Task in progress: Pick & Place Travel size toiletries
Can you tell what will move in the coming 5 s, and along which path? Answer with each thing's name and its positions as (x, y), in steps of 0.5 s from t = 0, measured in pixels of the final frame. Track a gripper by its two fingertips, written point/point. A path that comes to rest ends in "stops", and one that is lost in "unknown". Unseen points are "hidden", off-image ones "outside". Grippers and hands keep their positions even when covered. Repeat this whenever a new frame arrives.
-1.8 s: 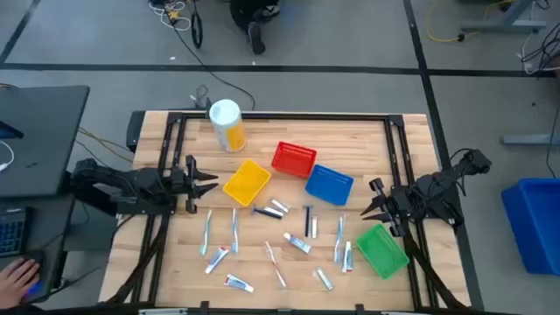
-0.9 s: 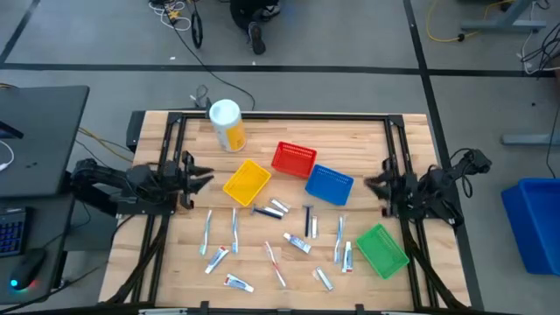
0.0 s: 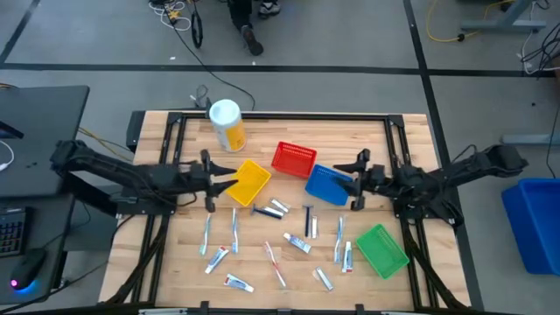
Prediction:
wrapped teal toothbrush: (206, 233) (206, 233) (206, 233) (206, 233) (208, 233) (212, 233) (226, 210) (244, 171) (250, 171) (249, 176) (248, 177)
robot's left gripper: (238, 171)/(239, 180) (228, 180)/(232, 189) (208, 199)/(214, 204) (204, 213)/(211, 217) (204, 219)/(210, 223) (214, 219)/(215, 220) (247, 194)/(248, 195) (259, 157)/(260, 159) (256, 164)/(258, 166) (249, 167)/(254, 173) (240, 162)/(246, 168)
robot's right gripper: (330, 177)/(332, 166) (317, 184)/(320, 169) stops

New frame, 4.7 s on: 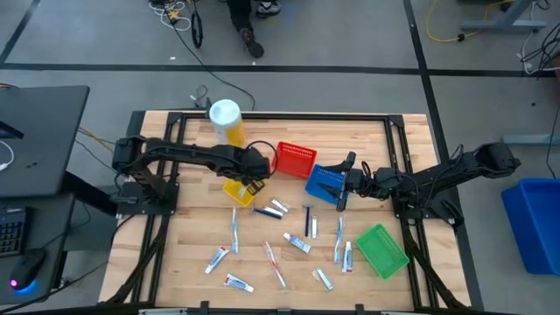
small toothpaste tube: (297, 242) (297, 242) (297, 242) (297, 242) (297, 242) (298, 242) (296, 236) (294, 198) (296, 156) (296, 161) (295, 168)
robot's left gripper: (242, 167)/(248, 173) (239, 165)/(244, 173) (248, 203)/(249, 212) (251, 206)/(252, 216) (251, 209)/(251, 219) (251, 208)/(252, 218) (251, 208)/(252, 218) (251, 204)/(252, 214) stops
robot's right gripper: (316, 183)/(319, 168) (316, 185)/(319, 169) (312, 189)/(314, 173) (295, 238)/(295, 222) (294, 246)/(295, 230) (300, 247)/(300, 234) (297, 242)/(297, 236) (288, 201)/(290, 195) (296, 158)/(298, 154) (295, 164)/(298, 157) (287, 171)/(290, 161)

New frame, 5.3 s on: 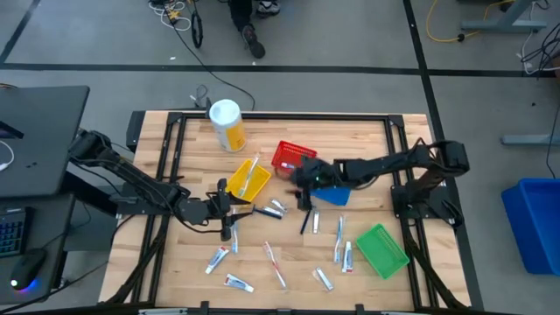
wrapped mini silver tube: (315, 222) (315, 222) hidden hidden hidden hidden (313, 235) stops
robot's right gripper: (286, 194)/(286, 183) (303, 228)/(299, 218) (308, 227)/(303, 217) (303, 230)/(298, 219) (307, 230)/(301, 222) (304, 228)/(301, 224) (290, 226)/(289, 223) (295, 205)/(294, 202) (312, 192)/(311, 189) (319, 191)/(319, 188) (318, 188)/(318, 185)

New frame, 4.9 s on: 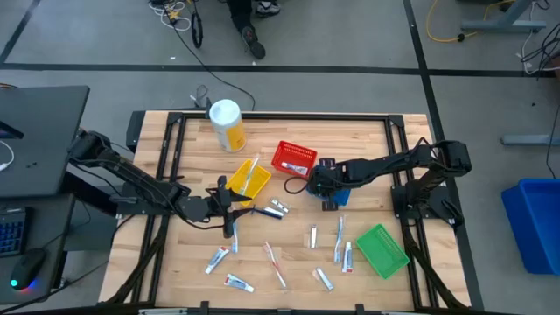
wrapped mini silver tube: (312, 236) (312, 236) (312, 236) (312, 236) hidden hidden (313, 237) (312, 238) (314, 236) (347, 248) (372, 253)
robot's right gripper: (319, 188)/(318, 185) (317, 190)/(316, 184) (313, 195)/(312, 185) (312, 228)/(308, 214) (317, 246)/(309, 234) (315, 241)/(307, 231) (317, 238)/(310, 230) (317, 239)/(314, 235) (317, 238)/(315, 234) (362, 254)/(362, 251) (375, 257)/(376, 254)

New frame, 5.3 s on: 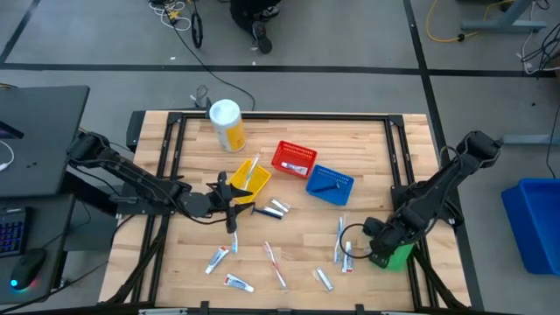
wrapped mini silver tube: (374, 248) hidden hidden hidden hidden hidden (369, 236) stops
green plastic basket: (393, 246) (394, 249) (393, 256) (384, 252) (373, 245) stops
robot's left gripper: (253, 194)/(255, 203) (253, 194)/(255, 203) (253, 194)/(255, 203) (253, 194)/(255, 203) (253, 194)/(255, 203) (253, 193)/(255, 202) (253, 193)/(255, 202) (252, 196)/(254, 204) (237, 205)/(241, 213) (230, 209)/(235, 215) (229, 215)/(235, 220)
robot's right gripper: (377, 252)/(379, 249) (387, 258)/(389, 254) (400, 260)/(402, 257) (377, 247)/(379, 244) (371, 240)/(373, 233) (362, 252)/(364, 242) (318, 229)/(318, 217) (309, 206)/(312, 192) (296, 196)/(301, 179) stops

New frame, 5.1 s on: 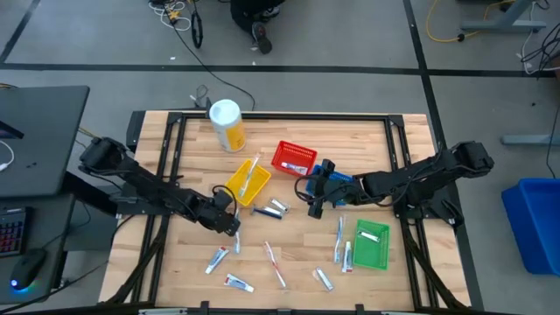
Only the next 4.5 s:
wrapped blue toothbrush: (237, 232) (237, 232) (235, 232) (231, 233) (228, 234) (229, 208) (234, 179) (246, 170) (251, 177) (252, 179)
small toothpaste tube: (217, 259) (217, 259) (216, 260) (212, 261) (202, 264) stops
robot's left gripper: (229, 217)/(236, 222) (232, 215)/(239, 218) (232, 211)/(239, 215) (236, 214)/(240, 217) (235, 218)/(236, 218) (244, 201)/(245, 202) (245, 157)/(246, 158) (252, 153)/(254, 155) (255, 160)/(258, 162) (255, 163)/(261, 168)

